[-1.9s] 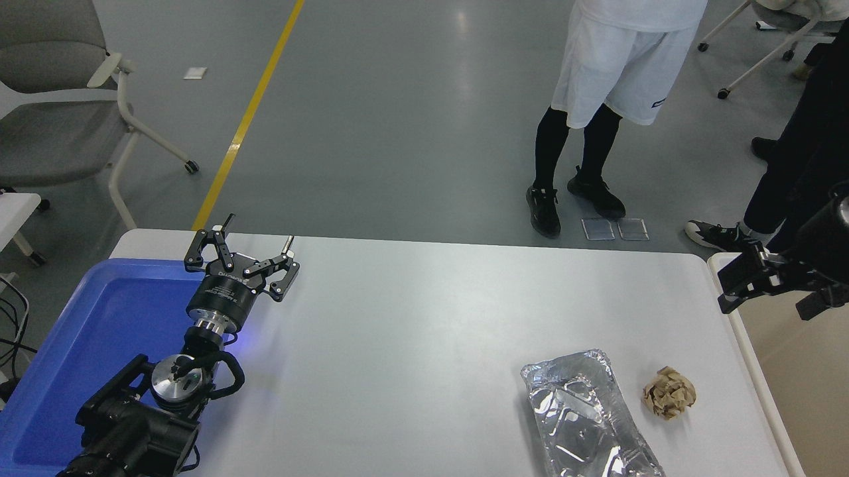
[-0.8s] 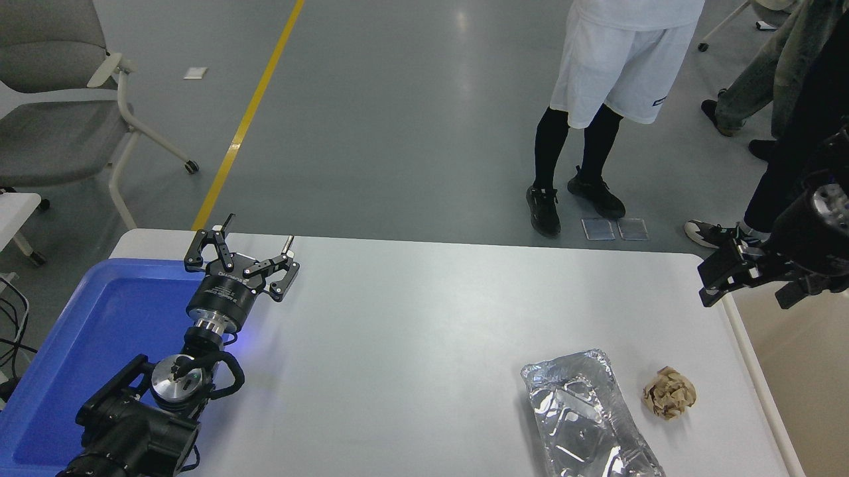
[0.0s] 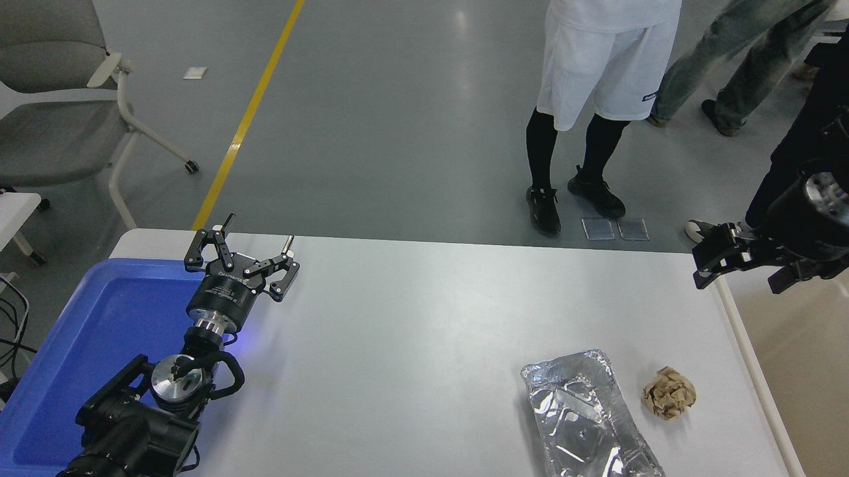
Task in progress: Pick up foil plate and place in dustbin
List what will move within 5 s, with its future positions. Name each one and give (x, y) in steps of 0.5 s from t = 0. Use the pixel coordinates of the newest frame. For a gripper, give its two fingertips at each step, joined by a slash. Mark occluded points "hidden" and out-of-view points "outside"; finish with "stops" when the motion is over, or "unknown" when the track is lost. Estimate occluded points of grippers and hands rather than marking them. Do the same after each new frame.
silver foil tray: (588, 423) (588, 423) (588, 423) (588, 423) (588, 423) (588, 423) (588, 423) (588, 423) (588, 423) (604, 423) (621, 395)
robot's right gripper: (701, 282)/(772, 287) (690, 272)/(758, 284) (631, 317)/(692, 312) (595, 378)/(648, 364) (598, 394)/(649, 381) (601, 407)/(650, 397) (600, 415)/(647, 406) (598, 420)/(642, 411) (620, 418)/(620, 418) (625, 415)/(625, 415) (645, 389)/(645, 389)

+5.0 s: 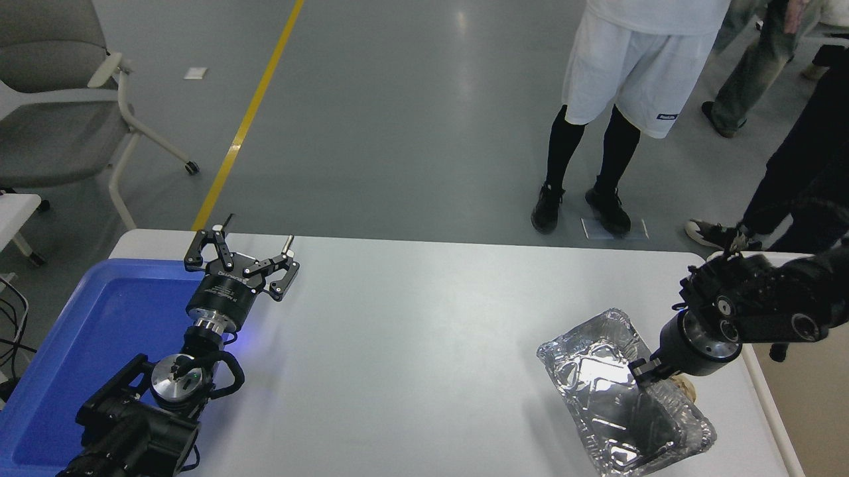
silver foil tray: (622, 394) (647, 342) (662, 256) (662, 231) (774, 231) (842, 255) (840, 301) (828, 319) (830, 339) hidden hidden
robot's right gripper: (646, 386)/(646, 386) (669, 325)/(669, 325) (686, 240)/(686, 240) (683, 212)/(683, 212) (813, 220)/(813, 220) outside outside outside outside outside outside

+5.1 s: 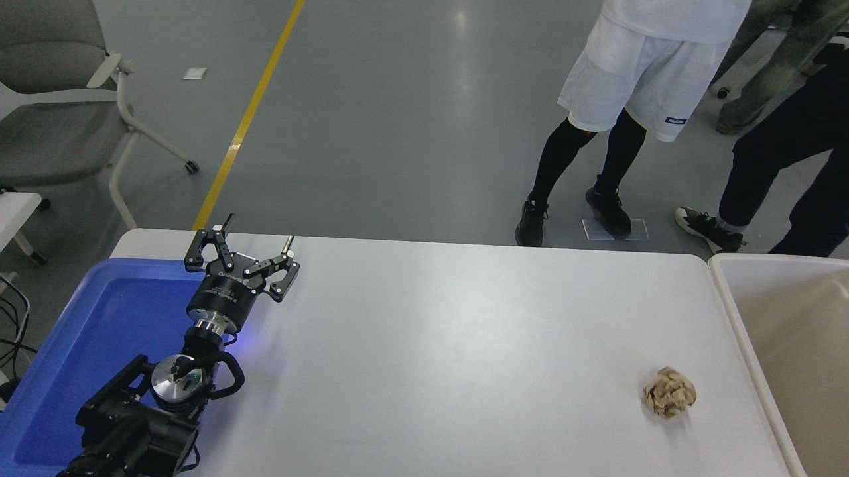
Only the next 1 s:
robot's right gripper: outside outside (818, 56)/outside

